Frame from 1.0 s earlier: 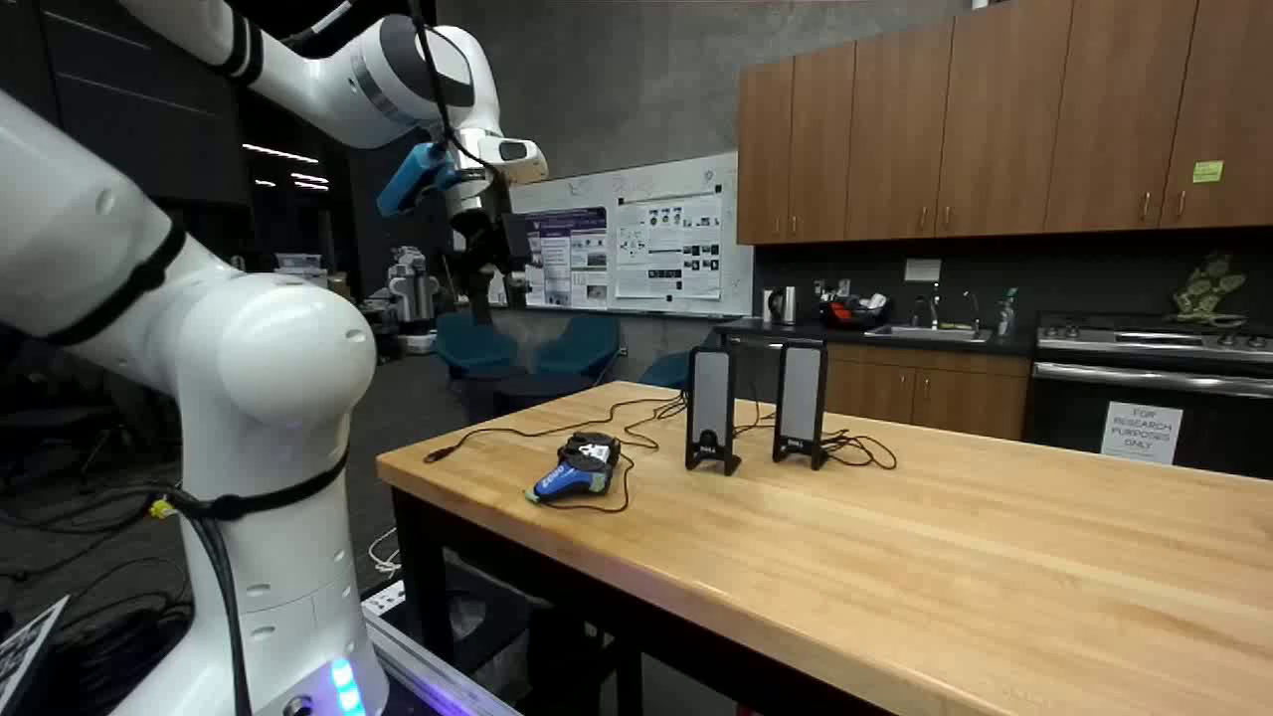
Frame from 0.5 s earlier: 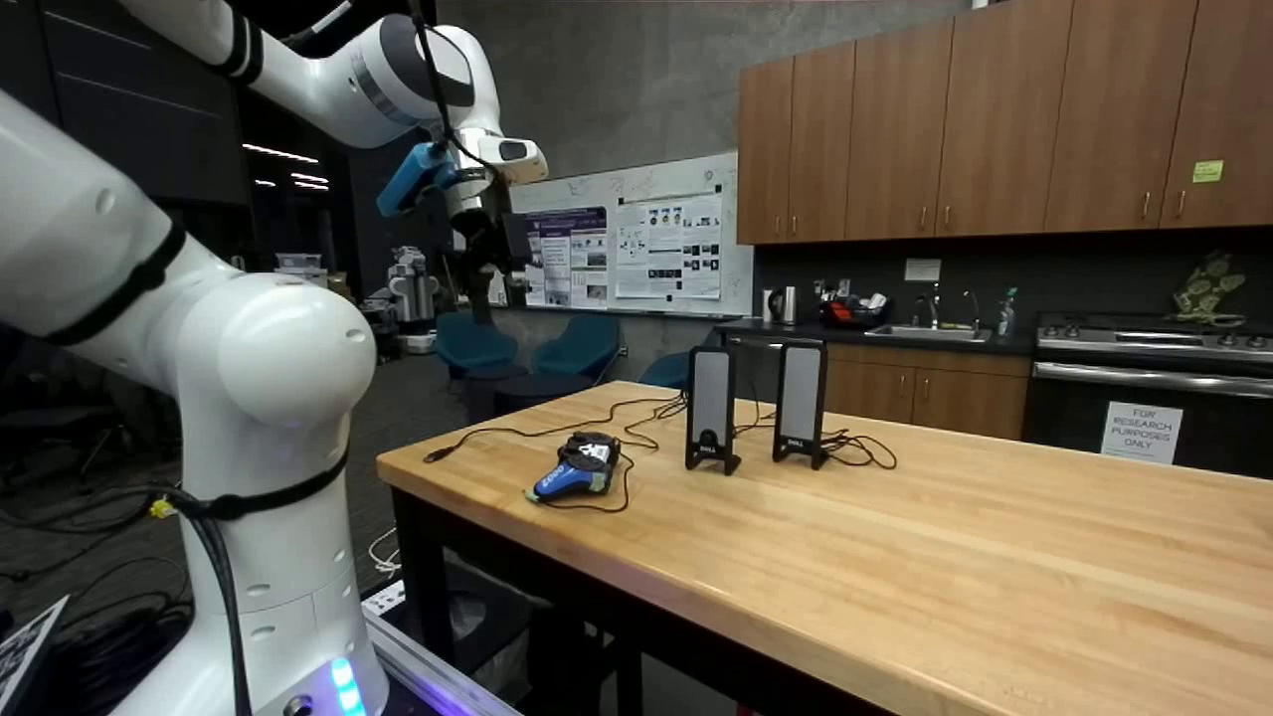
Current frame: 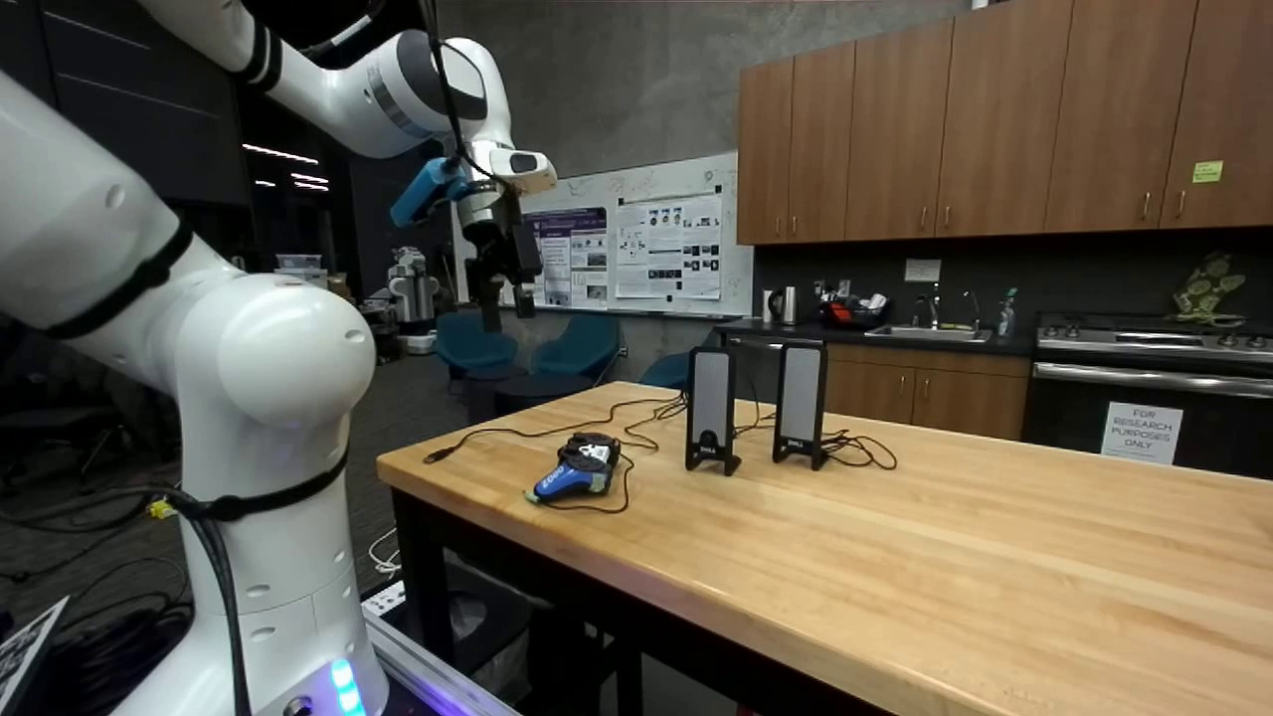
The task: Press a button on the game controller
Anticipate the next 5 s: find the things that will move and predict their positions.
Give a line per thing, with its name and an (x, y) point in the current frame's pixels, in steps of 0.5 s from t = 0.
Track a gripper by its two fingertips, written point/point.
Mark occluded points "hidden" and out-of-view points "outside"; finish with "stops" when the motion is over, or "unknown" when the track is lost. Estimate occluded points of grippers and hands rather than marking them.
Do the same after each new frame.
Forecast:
gripper: (528, 321)/(497, 333) (573, 351)/(544, 356) (593, 382)/(572, 380) (595, 414)/(590, 412) (604, 431)/(603, 431) (594, 454)/(594, 454) (590, 461)/(590, 461) stops

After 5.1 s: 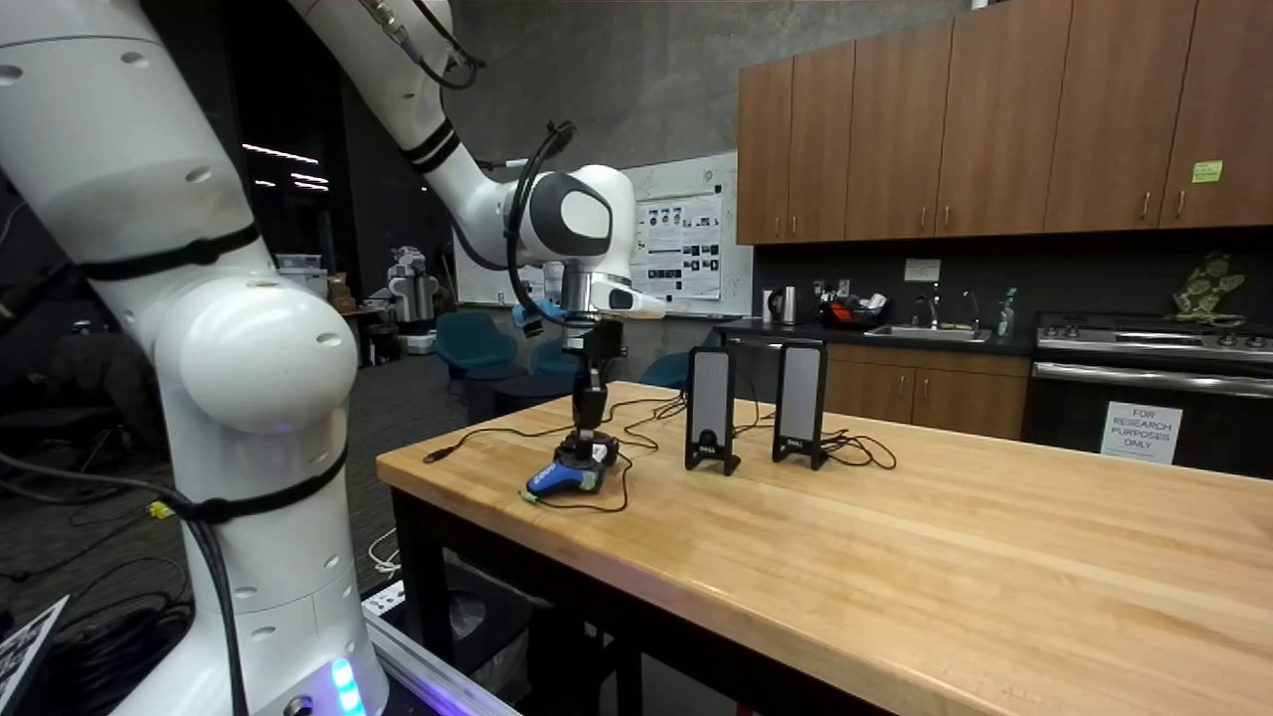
gripper: (584, 459)/(583, 459) (584, 457)/(584, 457) (586, 455)/(586, 455) (586, 455)/(585, 455) (586, 458)/(586, 458) (591, 449)/(591, 449) (589, 437)/(589, 436) (583, 417)/(576, 413) (582, 396)/(559, 391) (576, 376)/(540, 373) (570, 365)/(528, 361)

